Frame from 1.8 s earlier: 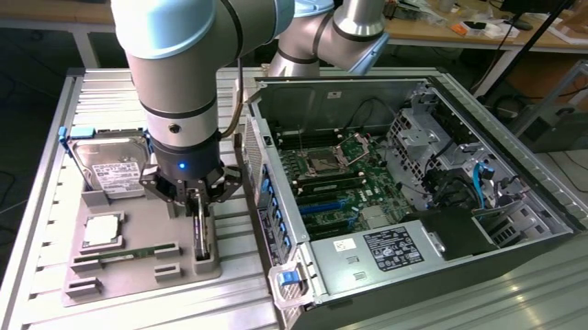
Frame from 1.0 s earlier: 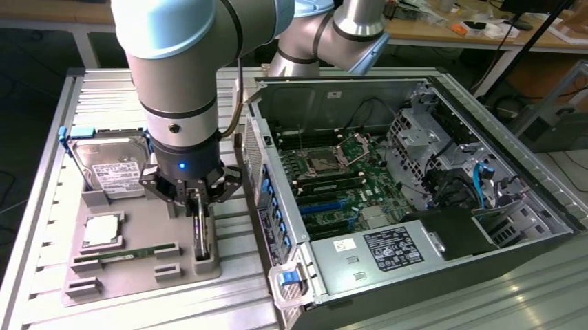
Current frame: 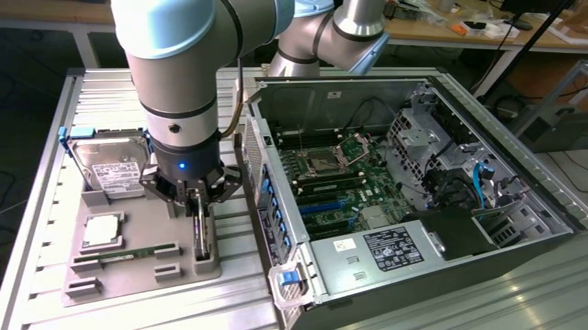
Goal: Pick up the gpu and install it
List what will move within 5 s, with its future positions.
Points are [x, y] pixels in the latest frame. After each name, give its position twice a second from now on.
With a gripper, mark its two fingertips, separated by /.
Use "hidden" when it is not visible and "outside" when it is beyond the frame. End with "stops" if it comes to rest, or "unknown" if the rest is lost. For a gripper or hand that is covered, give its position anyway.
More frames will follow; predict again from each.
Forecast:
graphics card: [200, 225] [199, 225] [198, 224] [195, 221] [193, 217] [193, 213] [193, 209] [192, 204] stops
gripper: [204, 211]/[191, 211] [204, 210]/[191, 210] [203, 209]/[190, 209] [202, 205]/[189, 205] [202, 201]/[189, 201] [201, 196]/[189, 196] [201, 191]/[188, 191] [200, 185]/[187, 185] stops

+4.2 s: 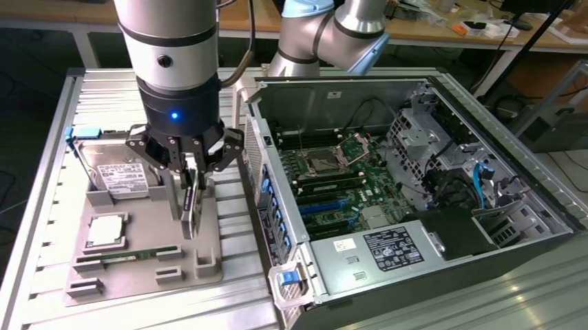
graphics card: [191, 202] [191, 201] [191, 199] [191, 198] [191, 198] [190, 197] [190, 196] [190, 194] [190, 193] stops
gripper: [200, 183]/[187, 183] [200, 183]/[187, 182] [200, 181]/[187, 181] [200, 180]/[187, 179] [200, 180]/[187, 179] [200, 179]/[187, 179] [200, 178]/[186, 177] [200, 176]/[186, 175] [199, 174]/[186, 174] stops

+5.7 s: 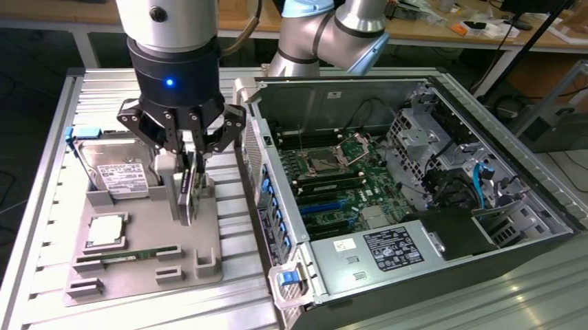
graphics card: [189, 185] [189, 183] [188, 181] [188, 180] [188, 179] [188, 179] [188, 177] [188, 174] [188, 170] stops
gripper: [199, 166]/[185, 166] [199, 163]/[184, 162] [198, 160]/[184, 160] [198, 159]/[184, 158] [198, 158]/[184, 158] [198, 158]/[184, 158] [198, 156]/[184, 156] [198, 153]/[183, 153] [197, 148]/[183, 148] stops

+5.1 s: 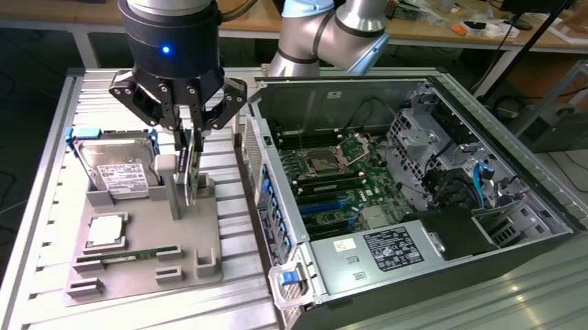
graphics card: [188, 165] [188, 165] [188, 164] [187, 161] [187, 157] [186, 153] [186, 148] [186, 145] stops
gripper: [197, 144]/[182, 144] [197, 144]/[182, 144] [197, 144]/[182, 143] [196, 139]/[181, 139] [196, 135]/[181, 134] [196, 130]/[180, 129] [195, 125]/[180, 124] [195, 122]/[179, 121] stops

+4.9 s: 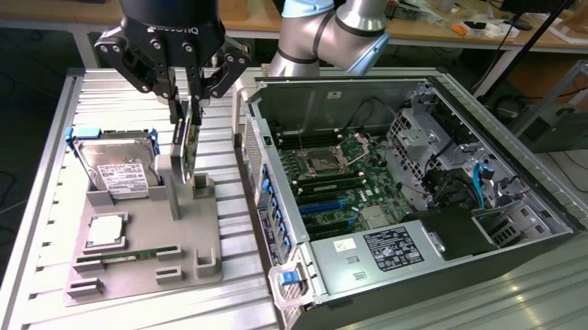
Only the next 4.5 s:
graphics card: [185, 141] [187, 140] [190, 140] [194, 140] [197, 140] [197, 140] [199, 140] [201, 140] [204, 140] [207, 139]
gripper: [195, 117]/[179, 116] [197, 117]/[181, 116] [201, 117]/[185, 116] [204, 117]/[188, 116] [207, 116]/[191, 115] [208, 116]/[192, 115] [209, 116]/[193, 115] [211, 116]/[195, 115] [214, 116]/[199, 115] [217, 116]/[202, 115]

